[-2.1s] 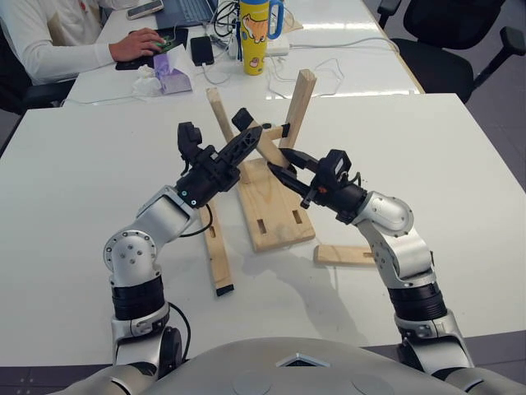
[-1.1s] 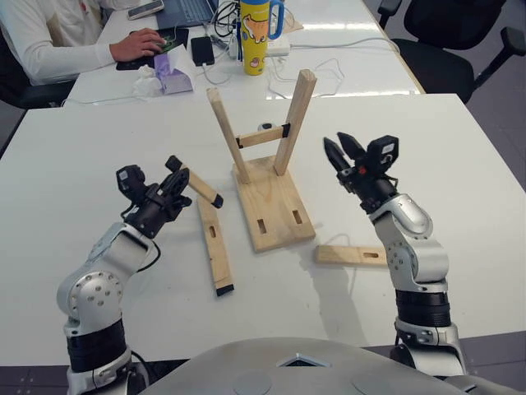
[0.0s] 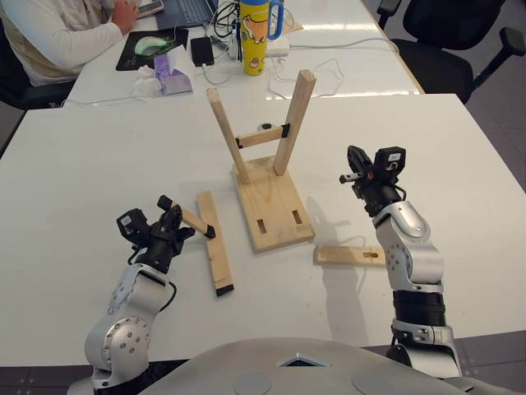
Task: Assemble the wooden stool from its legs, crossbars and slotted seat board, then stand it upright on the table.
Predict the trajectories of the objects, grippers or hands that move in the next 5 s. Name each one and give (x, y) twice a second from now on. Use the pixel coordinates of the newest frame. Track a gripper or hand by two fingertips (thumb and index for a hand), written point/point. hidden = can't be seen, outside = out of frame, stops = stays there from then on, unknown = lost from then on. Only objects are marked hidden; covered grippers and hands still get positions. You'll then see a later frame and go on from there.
short wooden crossbar with black ends: (187, 216) (181, 188) (170, 150) (212, 153) (253, 156) (232, 158) (169, 170) (159, 188) stops
slotted wooden stool leg: (215, 244) (196, 225) (187, 211) stops
left gripper: (173, 208)/(180, 206) (170, 173)/(179, 171) (160, 138)/(169, 136) (204, 142)/(215, 139) (248, 145)/(261, 143) (218, 148)/(227, 147) (154, 162)/(163, 160) (142, 180)/(150, 179) (145, 177)/(153, 176) stops
right gripper: (348, 146)/(353, 146) (344, 144)/(348, 143) (334, 142)/(338, 141) (286, 171)/(289, 169) (238, 201)/(241, 197) (265, 172)/(269, 169) (290, 164)/(293, 162) (294, 164)/(298, 162) stops
person's hand: (131, 2)/(137, 6) (132, 2)/(139, 4) (131, 2)/(137, 4) (131, 2)/(138, 4) (131, 2)/(138, 4) (134, 1)/(142, 5) (135, 2)/(144, 10) (142, 7)/(150, 15) stops

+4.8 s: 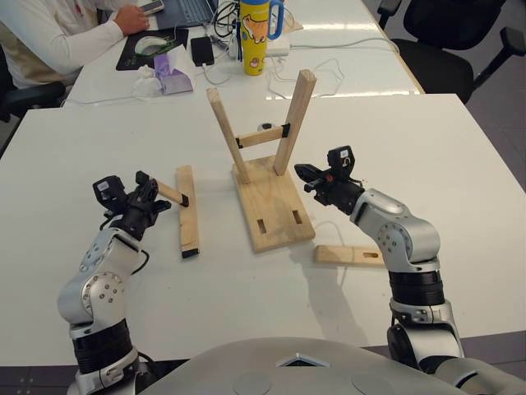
short wooden crossbar with black ends: (163, 190) (160, 188) (158, 186) (150, 183) (150, 183) (154, 184) stops
slotted wooden stool leg: (187, 211) (178, 211) (169, 210) (164, 207) stops
left gripper: (147, 181)/(155, 179) (146, 179)/(156, 178) (146, 177)/(157, 176) (148, 205)/(160, 204) (137, 160)/(155, 157) (79, 36)/(94, 34) (111, 92)/(121, 90) (129, 123)/(138, 120) (128, 184)/(137, 183) (152, 213)/(160, 213) (155, 217)/(171, 220)
right gripper: (294, 166)/(298, 165) (294, 167)/(298, 165) (294, 167)/(298, 165) (294, 166)/(298, 165) (293, 165)/(297, 164) (293, 165)/(296, 164) (291, 158)/(294, 156) (290, 153)/(293, 151) (296, 154)/(299, 152) stops

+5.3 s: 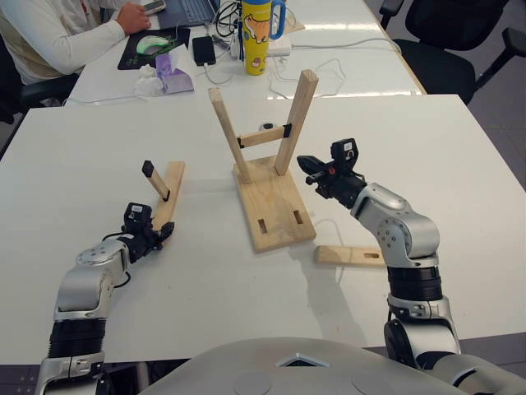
short wooden crossbar with black ends: (156, 181) (125, 117) (139, 48) (208, 15) (239, 38) (239, 40) (268, 82) (307, 165) (299, 188) (293, 197) (301, 191)
slotted wooden stool leg: (165, 206) (146, 141) (161, 77) (225, 52) (264, 72) (271, 71) (302, 100) (345, 158) (336, 178) (333, 181) (339, 173)
left gripper: (153, 218)/(174, 223) (129, 167)/(155, 170) (137, 107)/(169, 116) (191, 73)/(222, 96) (222, 93)/(247, 119) (221, 97)/(246, 125) (206, 125)/(231, 152) (191, 165)/(215, 186) (191, 164)/(216, 184) (194, 163)/(219, 183) (196, 161)/(221, 181)
right gripper: (297, 158)/(300, 156) (297, 121)/(301, 119) (293, 64)/(299, 58) (292, 6)/(301, 0) (296, 0)/(308, 0) (293, 0)/(308, 0) (317, 40)/(332, 40) (345, 115)/(360, 114) (334, 141)/(349, 139) (325, 147)/(339, 144) (341, 115)/(357, 111)
person's hand: (142, 6)/(149, 16) (142, 6)/(149, 17) (141, 5)/(148, 16) (137, 4)/(144, 11) (133, 1)/(140, 5) (135, 1)/(142, 4) (135, 1)/(143, 4) (136, 1)/(143, 5) (137, 1)/(145, 6) (140, 1)/(148, 8) (137, 1)/(144, 5)

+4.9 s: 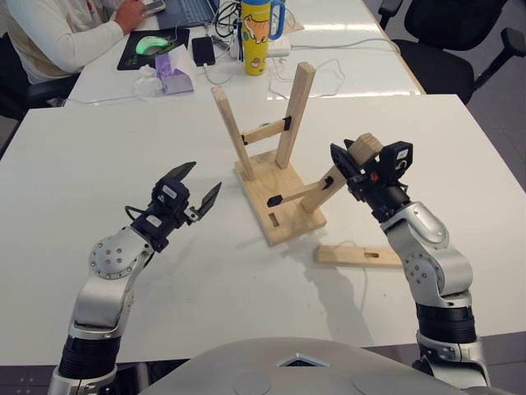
slotted wooden stool leg: (339, 175) (341, 165) stops
slotted wooden stool leg: (374, 256) (374, 256) (374, 256) (374, 256) (374, 256) (374, 256) (349, 216) (300, 31) (259, 48) (261, 47) (244, 62)
left gripper: (196, 162)/(222, 182) (192, 159)/(219, 178) (192, 158)/(219, 177) (192, 161)/(220, 178) (193, 160)/(221, 177) (196, 156)/(224, 174) (191, 150)/(219, 167) (189, 72)/(220, 76) (184, 50)/(205, 46) (190, 69)/(217, 65) (213, 71)/(244, 74)
right gripper: (331, 144)/(346, 139) (380, 0)/(399, 0) (413, 25)/(434, 21) (404, 173)/(409, 155) (391, 263)/(387, 239) (372, 267)/(372, 246) (352, 232)/(356, 207) (275, 35)/(301, 2) (257, 77)/(279, 41) (253, 73)/(276, 43) (247, 99)/(267, 67)

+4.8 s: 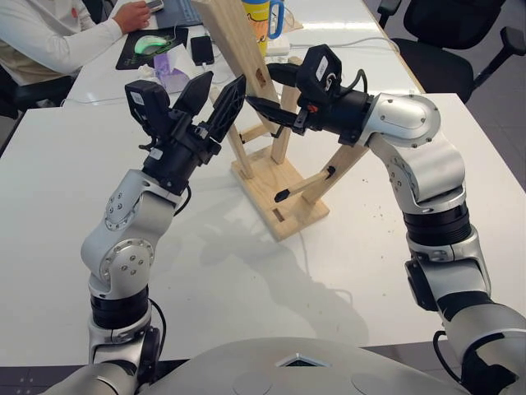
short wooden crossbar with black ends: (305, 184) (305, 184) (305, 184) (305, 184) (305, 184) (305, 184) (305, 185) (303, 186) (302, 187) (283, 166) (260, 160)
slotted wooden stool leg: (341, 165) (341, 165) (341, 165) (341, 165) (341, 165) (341, 165) (341, 165) (340, 165) (340, 166) (320, 154) (297, 149)
slotted wooden stool leg: (243, 61) (246, 65) (249, 68) (231, 84) (222, 86) (214, 89) (205, 91) (197, 95) (189, 99) (185, 128) (189, 159)
wooden seat board with two legs and crossbar: (270, 160) (270, 160) (270, 160) (270, 160) (270, 160) (270, 160) (270, 161) (270, 161) (270, 161) (262, 145) (249, 140)
left gripper: (211, 72)/(244, 75) (215, 70)/(244, 73) (218, 69)/(244, 71) (210, 66)/(263, 67) (200, 61)/(242, 57) (189, 55)/(221, 47) (178, 52)/(202, 41) (169, 58)/(191, 46) (160, 63)/(180, 52) (158, 97)/(170, 88) (160, 135)/(167, 127)
right gripper: (246, 98)/(265, 66) (248, 100)/(268, 70) (250, 103)/(271, 73) (238, 123)/(255, 96) (255, 107)/(274, 79) (272, 91)/(292, 61) (290, 84)/(310, 55) (307, 112)/(324, 93) (325, 139)/(338, 132) (315, 130)/(329, 129) (292, 125)/(308, 125)

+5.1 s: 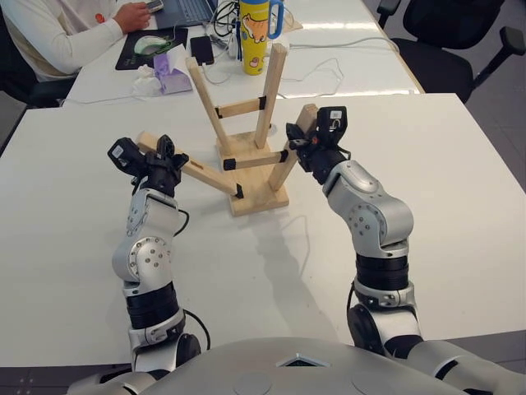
short wooden crossbar with black ends: (256, 160) (246, 159) (238, 165) (239, 164) (243, 162) stops
slotted wooden stool leg: (292, 149) (284, 148) (277, 152) (278, 152) (280, 152) stops
slotted wooden stool leg: (190, 165) (187, 166) (191, 170) (196, 166) (201, 160) (203, 156) (197, 160) (198, 161) (200, 160) stops
wooden seat board with two legs and crossbar: (246, 140) (242, 139) (234, 143) (236, 141) (241, 137) (244, 134) (242, 135) stops
left gripper: (160, 142)/(166, 135) (162, 144)/(170, 137) (166, 146)/(178, 141) (174, 141)/(188, 136) (182, 134)/(200, 130) (186, 131)/(209, 128) (171, 145)/(208, 141) (172, 145)/(212, 143) (177, 142)/(216, 142) (155, 99)/(193, 100) (61, 99)/(98, 89)
right gripper: (287, 124)/(304, 124) (279, 123)/(296, 122) (270, 127)/(288, 125) (270, 128)/(289, 126) (274, 129)/(292, 127) (275, 128)/(293, 127) (268, 125)/(287, 123) (269, 125)/(288, 123) (272, 126)/(290, 124) (275, 125)/(294, 124) (276, 125)/(294, 123)

